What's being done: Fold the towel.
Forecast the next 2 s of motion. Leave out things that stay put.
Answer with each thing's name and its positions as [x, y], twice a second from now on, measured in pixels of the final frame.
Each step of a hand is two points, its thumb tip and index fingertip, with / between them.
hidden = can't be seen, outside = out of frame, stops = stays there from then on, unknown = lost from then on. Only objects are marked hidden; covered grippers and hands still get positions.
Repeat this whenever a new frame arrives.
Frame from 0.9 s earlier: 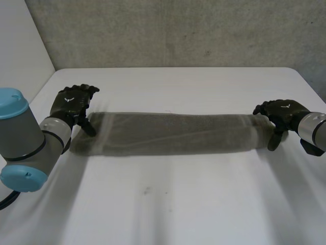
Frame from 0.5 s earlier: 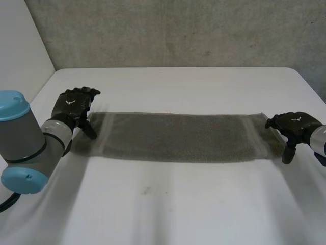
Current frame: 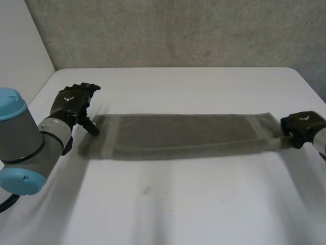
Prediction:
gray towel: [182, 136] [198, 138] [187, 139] [176, 140] [167, 140]
left hand: [97, 133]/[100, 88] [97, 96]/[95, 42] [104, 98]/[104, 43] [111, 99]/[113, 43] [117, 101]/[120, 44]
right hand: [292, 140]/[287, 135] [214, 85]/[209, 79] [197, 97]/[193, 92] [180, 110]/[177, 105] [167, 120]/[164, 115]

